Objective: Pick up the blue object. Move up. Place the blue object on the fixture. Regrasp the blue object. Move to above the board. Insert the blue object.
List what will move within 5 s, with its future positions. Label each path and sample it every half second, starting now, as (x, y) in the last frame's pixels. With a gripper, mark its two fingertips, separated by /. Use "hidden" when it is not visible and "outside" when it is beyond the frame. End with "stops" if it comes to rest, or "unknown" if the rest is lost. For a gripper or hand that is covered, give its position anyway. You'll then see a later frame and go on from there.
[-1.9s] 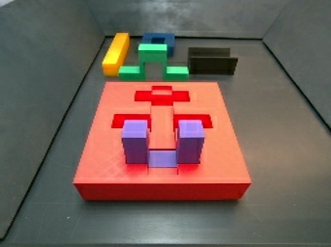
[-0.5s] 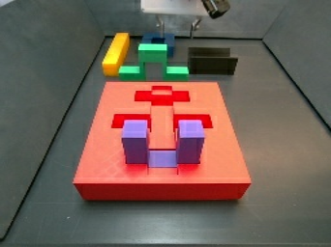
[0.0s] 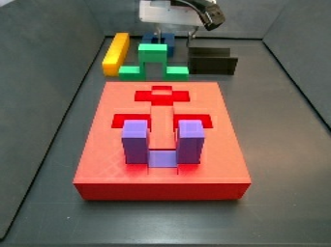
blue U-shaped block: (158, 44) (158, 44) (160, 43) (162, 43) (163, 43) (164, 41) (170, 32) (177, 22) (188, 22) (200, 23) (211, 28)
gripper: (187, 46)/(161, 44) (186, 51)/(160, 49) (181, 51)/(165, 50) (179, 50)/(168, 50) (180, 52)/(168, 51) (180, 52)/(168, 52) (181, 37)/(168, 36) (193, 29)/(180, 28) (210, 22)/(195, 22) (223, 19)/(207, 19) (236, 23)/(219, 24)

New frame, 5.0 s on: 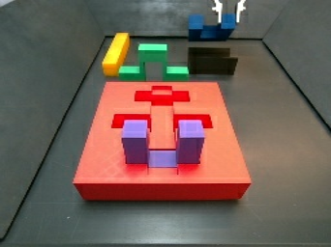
blue U-shaped block: (211, 28) (219, 38) (222, 43) (220, 44) (217, 47) (214, 51) stops
gripper: (236, 23)/(219, 24) (245, 33)/(228, 34) (249, 37)/(233, 39) (246, 36)/(230, 38) (241, 40)/(225, 42) (238, 46)/(223, 47) (249, 41)/(215, 43) (248, 33)/(216, 32) (248, 33)/(217, 30) (251, 32)/(220, 29) (249, 25)/(215, 22)

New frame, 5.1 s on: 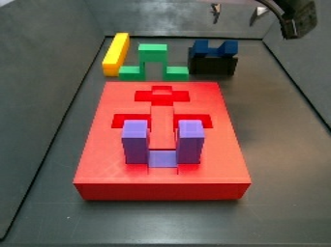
gripper: (250, 24)/(215, 21) (257, 20)/(221, 18) (256, 23)/(221, 23) (252, 37)/(219, 40) (246, 46)/(214, 48) (235, 50)/(221, 52) (235, 50)/(221, 51) (236, 47)/(222, 48) (237, 47)/(223, 49) outside outside

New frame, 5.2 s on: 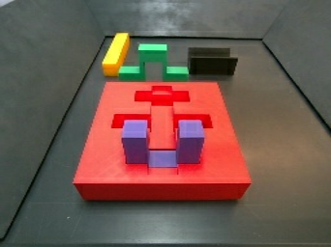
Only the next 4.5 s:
blue U-shaped block: hidden hidden hidden hidden (173, 1) (175, 25) (170, 53) (166, 66) (161, 72) (159, 80)
gripper: outside outside outside outside outside (212, 7)/(186, 9) (204, 43)/(181, 45) (197, 53)/(175, 56) (193, 60)/(171, 63) (189, 68)/(168, 71)

